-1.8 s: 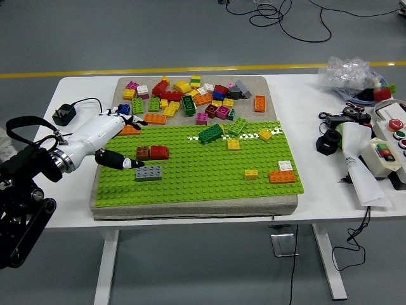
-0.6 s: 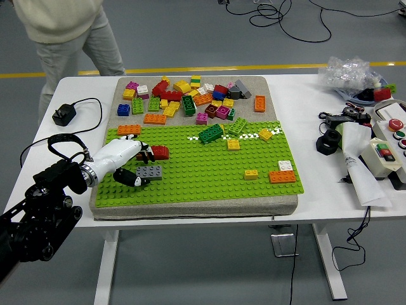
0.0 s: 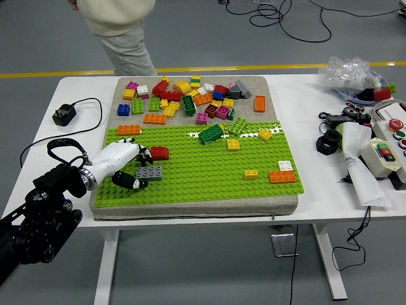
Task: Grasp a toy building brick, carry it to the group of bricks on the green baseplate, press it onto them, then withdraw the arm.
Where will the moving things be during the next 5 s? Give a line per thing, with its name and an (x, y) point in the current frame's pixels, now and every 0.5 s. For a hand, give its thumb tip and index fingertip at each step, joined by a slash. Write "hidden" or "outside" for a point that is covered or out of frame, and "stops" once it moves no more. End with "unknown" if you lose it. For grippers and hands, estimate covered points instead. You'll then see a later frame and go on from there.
white robot hand: (147, 184)/(152, 163) (145, 178)/(150, 163) (143, 180)/(148, 165) (143, 183)/(148, 165) (148, 185)/(155, 154) (150, 184)/(156, 150) (151, 182)/(153, 155) (150, 184)/(151, 160) (147, 184)/(150, 163) stops
human hand on the left: (77, 6)/(74, 10) (138, 18)/(135, 23) outside outside outside outside outside outside outside outside outside

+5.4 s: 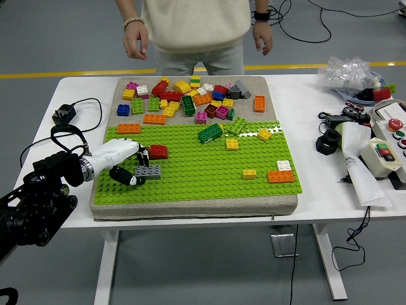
brown square brick: (142, 152) (142, 152) (142, 152) (144, 148) (151, 132) (151, 134) (152, 132) hidden (134, 146) (133, 151) (133, 151)
red curved brick: (158, 152) (157, 152) (158, 152) (158, 151) (162, 146) (167, 144) (169, 142) (169, 142) (169, 142) (167, 145) (162, 151)
white robot hand: (145, 181)/(148, 166) (143, 177)/(145, 163) (144, 165)/(145, 150) (140, 158)/(139, 140) (140, 156)/(138, 135) (141, 157)/(137, 138) (143, 157)/(139, 137) (145, 158)/(141, 137) (146, 158)/(140, 138) (142, 156)/(135, 136) (138, 155)/(130, 136)
human hand on the left: (144, 53)/(145, 59) (158, 133)/(148, 145) (158, 138)/(145, 148) (152, 142)/(139, 148) (161, 131)/(147, 138) (164, 132)/(154, 143) (169, 137)/(153, 149) (166, 148)/(151, 165) (140, 137)/(133, 151) (154, 135)/(146, 144) (163, 108)/(159, 119)
human hand on the right: (259, 51)/(264, 55) (273, 78)/(302, 79) (270, 81)/(301, 81) stops

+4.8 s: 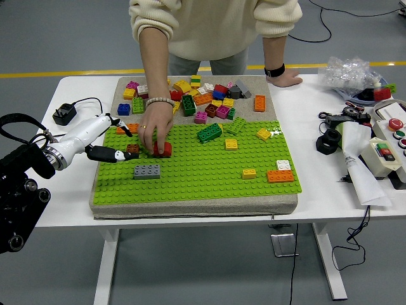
white robot hand: (139, 156)/(131, 136) (136, 154)/(129, 136) (139, 152)/(137, 132) (137, 154)/(140, 132) (133, 158)/(139, 136) (133, 160)/(140, 138) (134, 162)/(141, 140) (135, 162)/(140, 141) (136, 163)/(140, 144) (136, 159)/(137, 146) (137, 156)/(136, 146)
human hand on the left: (166, 138)/(161, 153) (159, 62)/(155, 68) (138, 73)/(120, 77) (130, 78)/(106, 81) stops

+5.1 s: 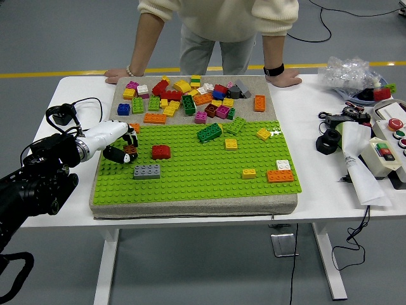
brown square brick: (130, 152) (132, 149) (133, 146) (136, 146) (142, 155) (143, 166) stops
white robot hand: (137, 155)/(136, 146) (139, 153)/(139, 144) (140, 150)/(139, 141) (141, 151)/(142, 141) (147, 161)/(149, 150) (150, 171)/(150, 161) (148, 173)/(149, 163) stops

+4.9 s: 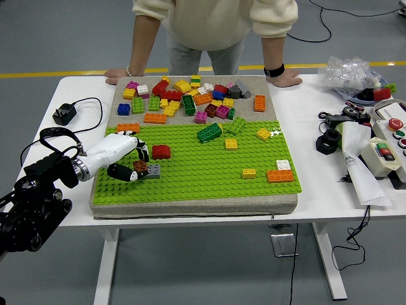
white robot hand: (147, 172)/(147, 161) (146, 173)/(146, 162) (146, 175)/(148, 163) (145, 174)/(147, 162) (145, 173)/(146, 161) (145, 172)/(146, 159) (146, 172)/(148, 159) (147, 170)/(149, 153) (148, 164)/(148, 132) (147, 173)/(141, 148) (146, 182)/(140, 160)

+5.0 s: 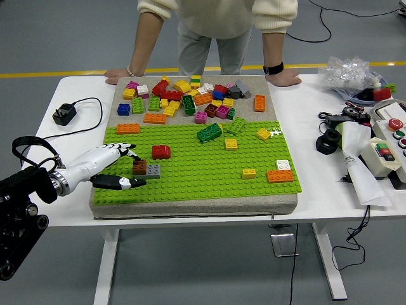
red curved brick: (161, 152) (161, 152) (161, 152) (161, 153) (161, 153) (162, 153) (162, 153) (162, 152) (162, 152) (162, 152) (152, 147)
white robot hand: (146, 182)/(140, 160) (146, 186)/(139, 165) (148, 186)/(142, 165) (148, 187)/(143, 165) (148, 188)/(142, 165) (149, 189)/(144, 166) (146, 189)/(142, 166) (145, 186)/(141, 163) (145, 166)/(140, 145) (150, 150)/(146, 113) (139, 144)/(145, 104)
human hand on the left: (130, 78)/(105, 81) (130, 78)/(105, 81) (130, 78)/(105, 81) (130, 78)/(105, 81) (130, 78)/(105, 81) (130, 78)/(105, 81) (143, 85)/(124, 92) (171, 100)/(161, 116) (176, 107)/(166, 127) (163, 135)/(150, 143) (150, 139)/(146, 149)

